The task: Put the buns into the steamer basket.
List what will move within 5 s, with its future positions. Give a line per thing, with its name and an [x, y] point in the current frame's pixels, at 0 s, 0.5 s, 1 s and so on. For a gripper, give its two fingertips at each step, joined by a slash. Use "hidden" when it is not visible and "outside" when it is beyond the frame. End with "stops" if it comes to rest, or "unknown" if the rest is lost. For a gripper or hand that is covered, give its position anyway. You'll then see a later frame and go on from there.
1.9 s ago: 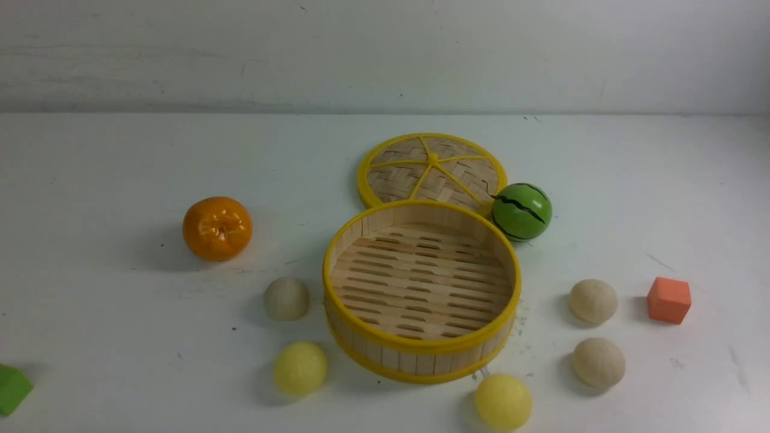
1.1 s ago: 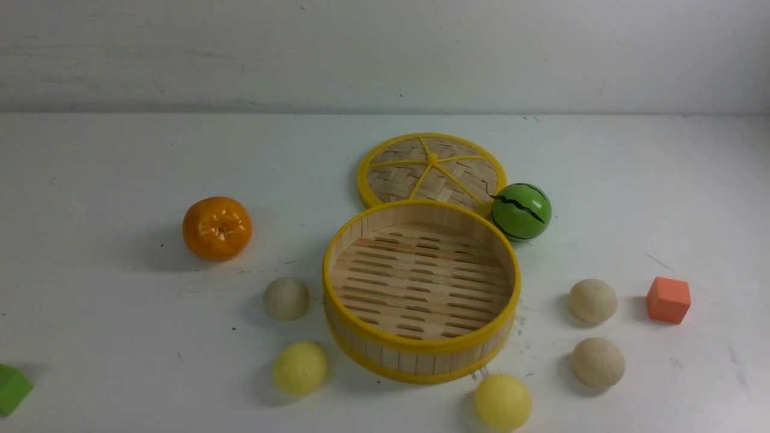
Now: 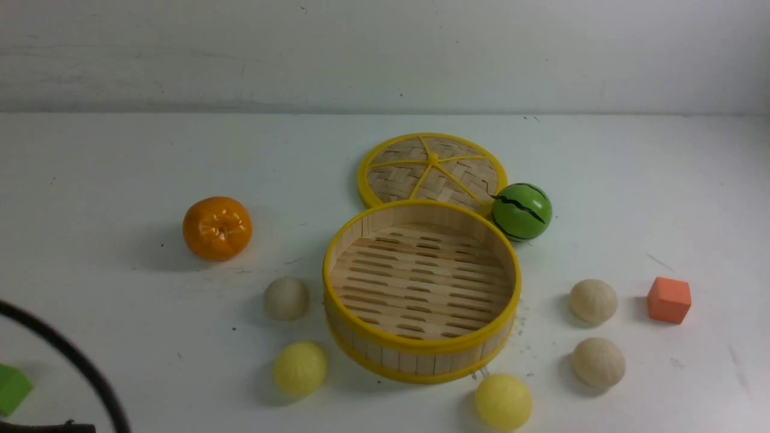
white bun: [286, 298] [286, 298] [286, 298] [286, 298] [286, 298] [287, 298] [306, 261] [341, 240] [367, 248] stops
robot's left gripper: [75, 430]/[76, 430] [238, 373]/[238, 373] [287, 307]/[287, 307] [284, 278]/[302, 279] [286, 282]/[307, 284] [289, 286]/[309, 289] [295, 276]/[295, 276] [389, 228]/[389, 228] [374, 239]/[382, 241] [347, 161]/[380, 165] [284, 352]/[284, 352]

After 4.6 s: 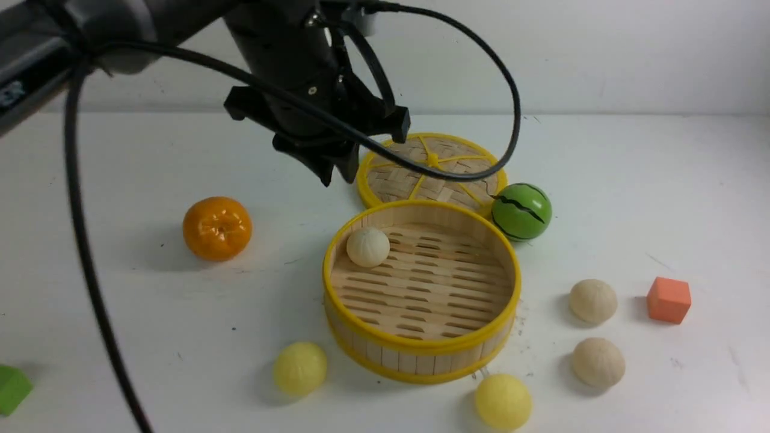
yellow bun: [300, 368] [300, 368] [300, 369] [300, 370] [300, 370] [300, 370] [298, 371] [294, 364] [391, 275] [377, 296] [377, 295]
robot's left gripper: [343, 165]/[364, 167] [293, 357]/[295, 357] [300, 351]/[329, 360] [299, 357]/[325, 366] [303, 347]/[329, 356] [302, 345]/[328, 351] [305, 355]/[329, 361] [308, 347]/[308, 347] [401, 257]/[401, 257] [382, 273]/[405, 285] [355, 190]/[356, 191]

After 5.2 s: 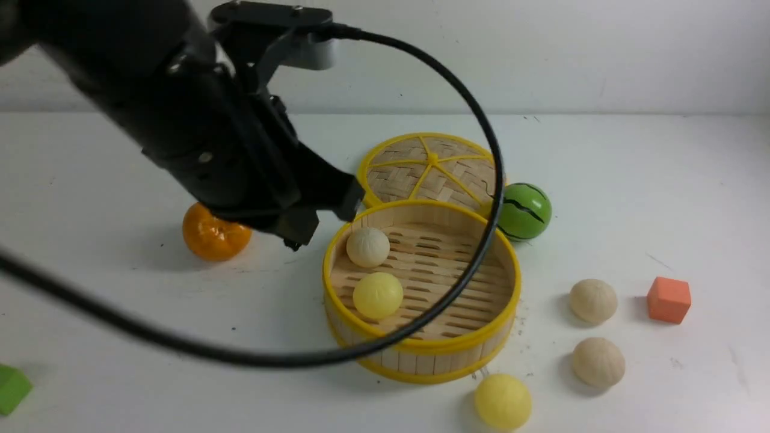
yellow bun: [503, 402] [503, 402] [503, 402] [503, 402] [503, 402] [502, 402] [502, 402] [477, 358] [452, 315] [433, 307] [434, 307]
robot's left gripper: [317, 221]/[317, 221] [211, 379]/[211, 379] outside outside stops
robot's right gripper: outside outside outside outside [559, 415]/[582, 407] [501, 392]/[525, 383] [483, 399]/[506, 390] [501, 403]/[503, 402] [473, 290]/[475, 290] [420, 303]/[437, 296] [554, 293]/[599, 284]

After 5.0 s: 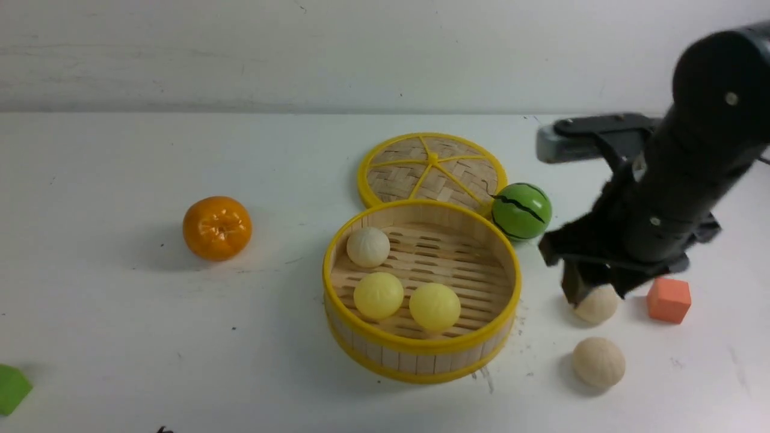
white bun: [598, 363] [598, 363] [598, 360] [566, 336] [514, 296] [485, 280] [488, 293] stops
white bun: [593, 302] [593, 302] [593, 302] [593, 302] [593, 302] [593, 302] [593, 302] [593, 302] [593, 302] [561, 289] [482, 258]
robot's right gripper: [554, 293]/[599, 284] [583, 355]/[608, 353] [583, 350]/[607, 349] [598, 351]/[600, 351] [503, 255]/[505, 255] [481, 269]/[486, 268] [510, 237]/[554, 226] [579, 279]/[601, 280] [584, 288]/[608, 289] [588, 292]/[599, 292] [510, 228]/[511, 228]

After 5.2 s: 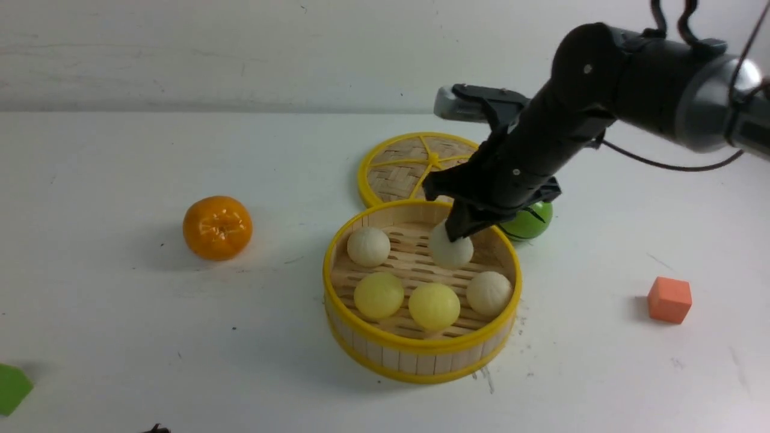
white bun: [450, 245] [425, 270] stops
robot's left gripper: outside outside outside outside outside outside outside [156, 416]/[177, 427] outside outside outside
robot's right gripper: [450, 233]/[452, 233] [402, 245]/[444, 246] [560, 211]/[575, 210] [672, 326]/[672, 326] outside outside stops

